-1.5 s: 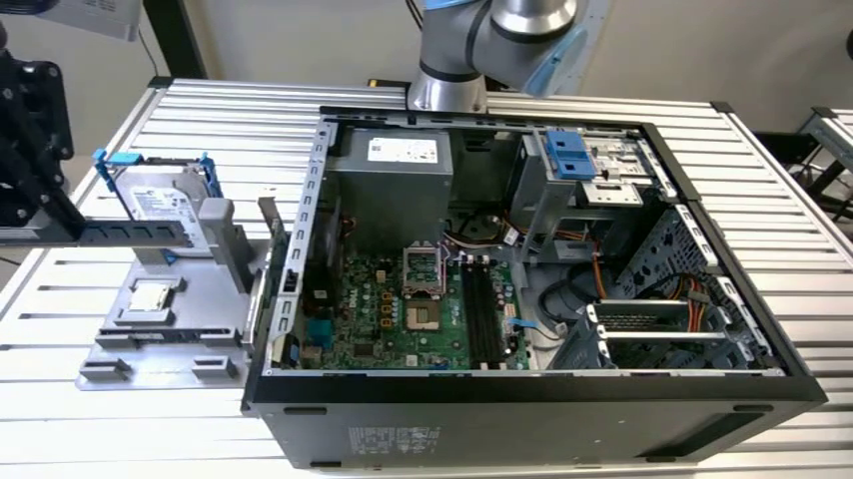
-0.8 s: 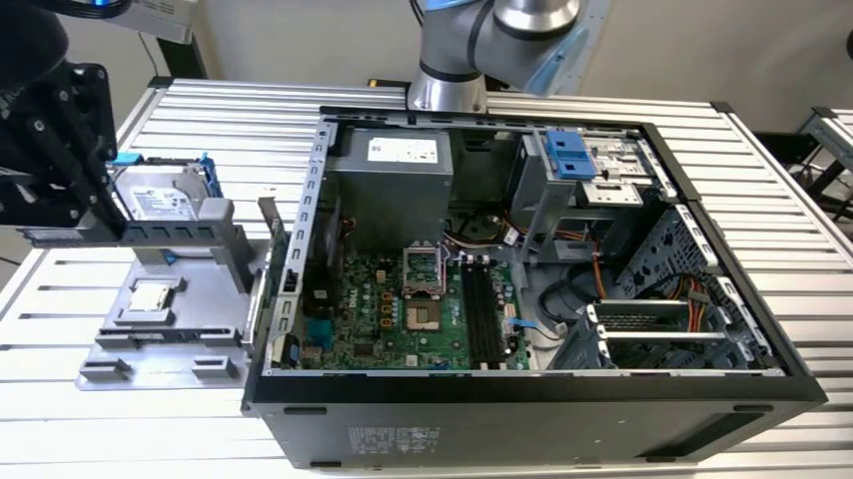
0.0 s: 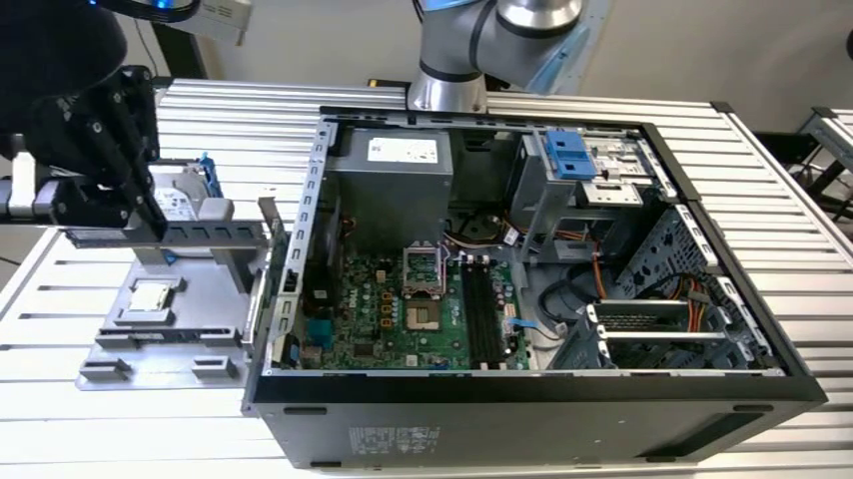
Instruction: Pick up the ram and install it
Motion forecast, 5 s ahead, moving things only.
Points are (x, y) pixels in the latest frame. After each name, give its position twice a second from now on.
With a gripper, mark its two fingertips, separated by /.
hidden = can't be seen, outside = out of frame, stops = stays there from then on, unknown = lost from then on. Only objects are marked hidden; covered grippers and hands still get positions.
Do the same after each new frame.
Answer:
dark blue RAM stick: (167, 234) (200, 234) (233, 235) (266, 235) (299, 235) (327, 235) (351, 235) (376, 235) (401, 234) (419, 233) (437, 232)
gripper: (161, 232)/(161, 232) (193, 233)/(193, 233) (226, 233)/(226, 233) (260, 234)/(260, 234) (293, 234)/(293, 234) (324, 235)/(324, 235) (354, 235)/(354, 235) (380, 235)/(380, 235) (397, 235)/(397, 235) (409, 234)/(409, 234) (424, 233)/(424, 233)

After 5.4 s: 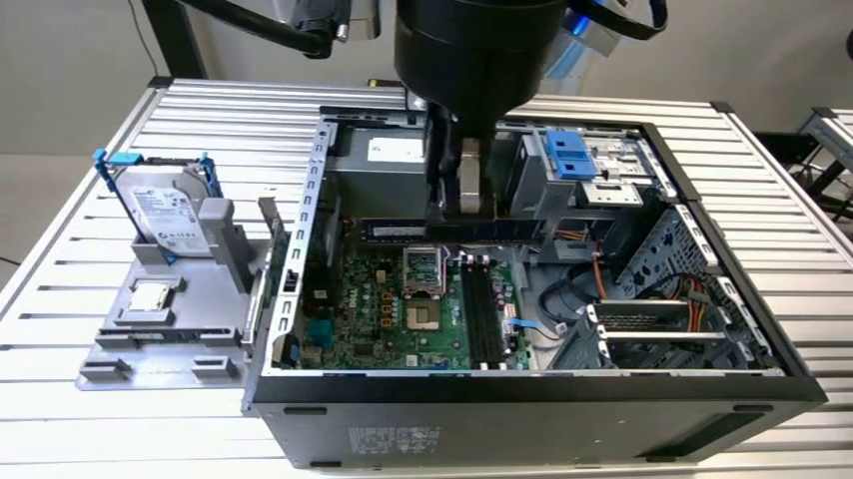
dark blue RAM stick: (453, 232) (477, 230) (501, 228) (524, 226) (539, 225) (546, 219) (542, 208) (537, 197) (534, 183) (530, 164) (534, 164)
gripper: (441, 231)/(441, 231) (465, 229)/(465, 229) (488, 228)/(488, 228) (509, 227)/(509, 227) (525, 226)/(525, 226) (530, 225)/(530, 225) (529, 221)/(529, 221) (524, 201)/(524, 201) (520, 182)/(520, 182) (517, 167)/(517, 167) (522, 164)/(522, 164)

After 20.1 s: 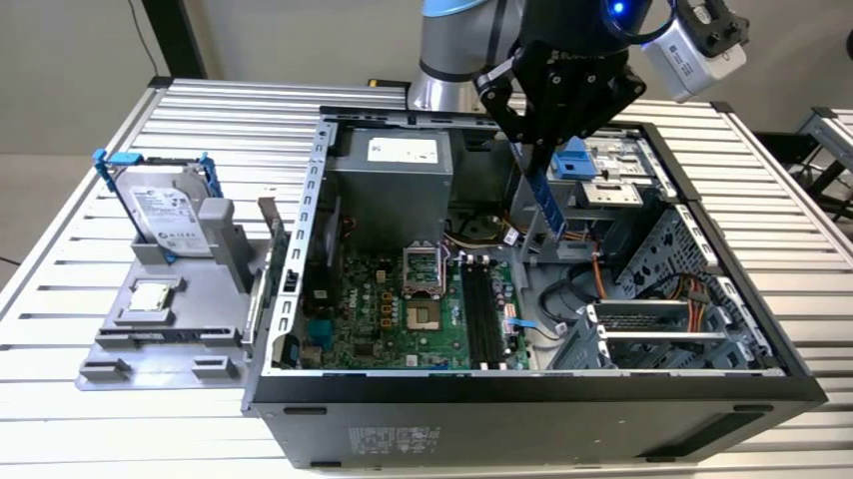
dark blue RAM stick: (537, 180) (536, 181) (534, 186) (530, 194) (528, 204) (526, 213) (524, 223) (522, 230) (521, 237) (518, 245) (516, 251)
gripper: (532, 173)/(532, 173) (531, 173)/(531, 173) (530, 178)/(530, 178) (528, 185)/(528, 185) (525, 193)/(525, 193) (523, 200)/(523, 200) (521, 207)/(521, 207) (519, 213)/(519, 213) (517, 220)/(517, 220) (515, 226)/(515, 226) (514, 232)/(514, 232)

